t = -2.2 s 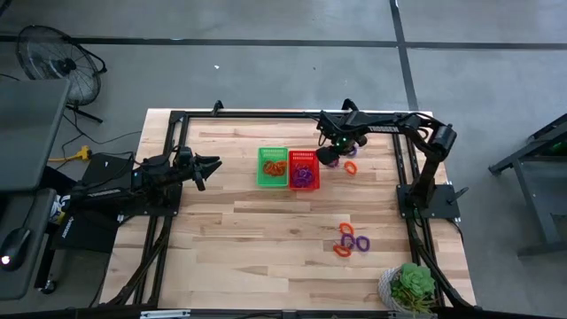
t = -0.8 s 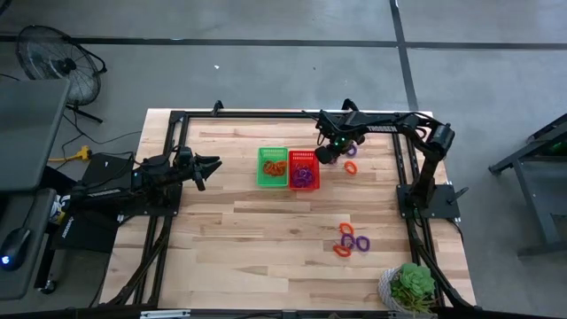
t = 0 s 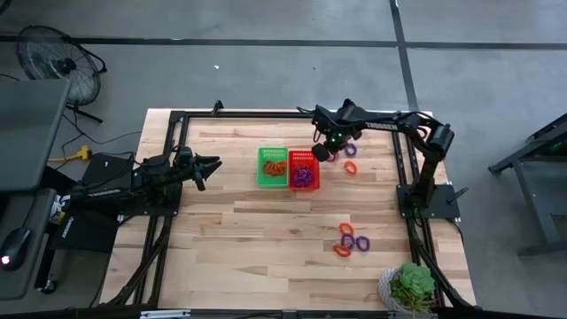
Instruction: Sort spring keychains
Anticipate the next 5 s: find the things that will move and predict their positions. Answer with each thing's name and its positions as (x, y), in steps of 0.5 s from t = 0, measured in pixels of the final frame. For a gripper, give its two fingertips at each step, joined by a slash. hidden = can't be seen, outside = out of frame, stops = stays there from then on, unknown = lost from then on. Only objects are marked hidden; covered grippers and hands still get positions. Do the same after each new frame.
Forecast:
purple spring keychain: (330, 157) hidden hidden hidden hidden hidden (304, 169) stops
robot's right gripper: (332, 151)/(332, 151) (320, 133)/(320, 133) (307, 152)/(307, 152) (305, 165)/(306, 165) (308, 167)/(313, 160) (325, 146)/(334, 138) (340, 144)/(349, 137) (354, 148)/(365, 146) (352, 147)/(363, 147) (351, 153)/(362, 152) (351, 153)/(362, 152)

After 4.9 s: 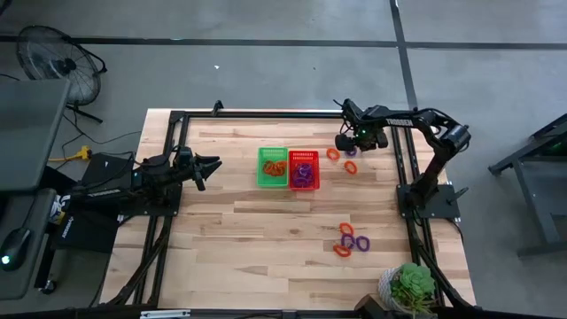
purple spring keychain: (350, 149) (351, 150) (352, 151) (352, 150) (351, 146) (332, 148) (314, 150) (302, 169) (303, 171) stops
robot's right gripper: (351, 153)/(362, 152) (352, 153)/(359, 152) (355, 153)/(356, 153) (355, 152)/(356, 152) (353, 148)/(354, 148) (333, 148)/(334, 147) (317, 150)/(317, 150) (309, 170)/(310, 170) (308, 173)/(312, 169) (312, 153)/(319, 150) (333, 142)/(342, 141)

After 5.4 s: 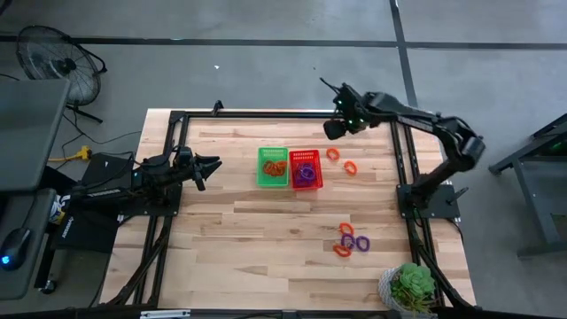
orange spring keychain: (332, 154) (332, 154) (332, 154) (333, 154) (334, 155) (336, 155) (338, 152) hidden (292, 148) (277, 161) hidden
robot's right gripper: (336, 132)/(346, 130) (339, 145)/(347, 140) (338, 151)/(346, 147) (336, 157)/(345, 153) (339, 160)/(343, 158) (340, 157)/(341, 157) (341, 153)/(342, 153) (326, 146)/(327, 145) (297, 149)/(297, 149) (277, 163)/(278, 163) (281, 163)/(281, 163)

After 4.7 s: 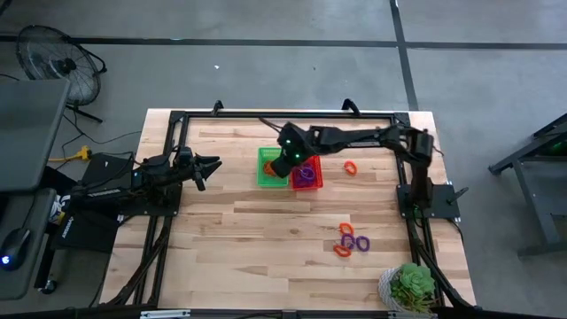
orange spring keychain: (270, 166) hidden hidden hidden hidden (283, 163) stops
robot's right gripper: (279, 166)/(279, 165) (281, 159)/(281, 158) (281, 161)/(282, 160) (280, 154)/(286, 146) (309, 153)/(315, 144) (336, 155)/(345, 149) (348, 171)/(358, 166) (344, 171)/(352, 166) (343, 175)/(350, 171) stops

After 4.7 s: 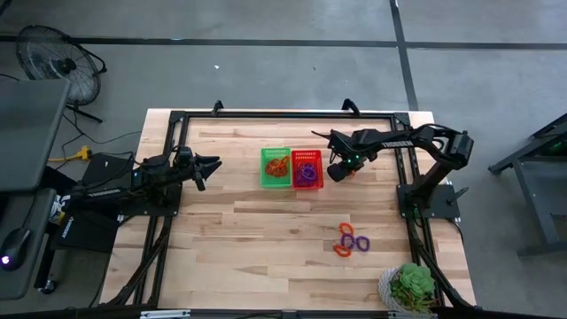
orange spring keychain: (349, 169) (349, 169) hidden hidden (281, 154) (277, 161) (275, 167) (275, 169) stops
robot's right gripper: (345, 175)/(347, 174) (345, 175)/(347, 174) (338, 166)/(339, 166) (316, 146)/(316, 146) (283, 151)/(284, 150) (279, 167)/(280, 166) (282, 164)/(282, 163) (280, 166)/(282, 161) (297, 168)/(301, 161) (317, 181)/(321, 174) (339, 205)/(344, 199)

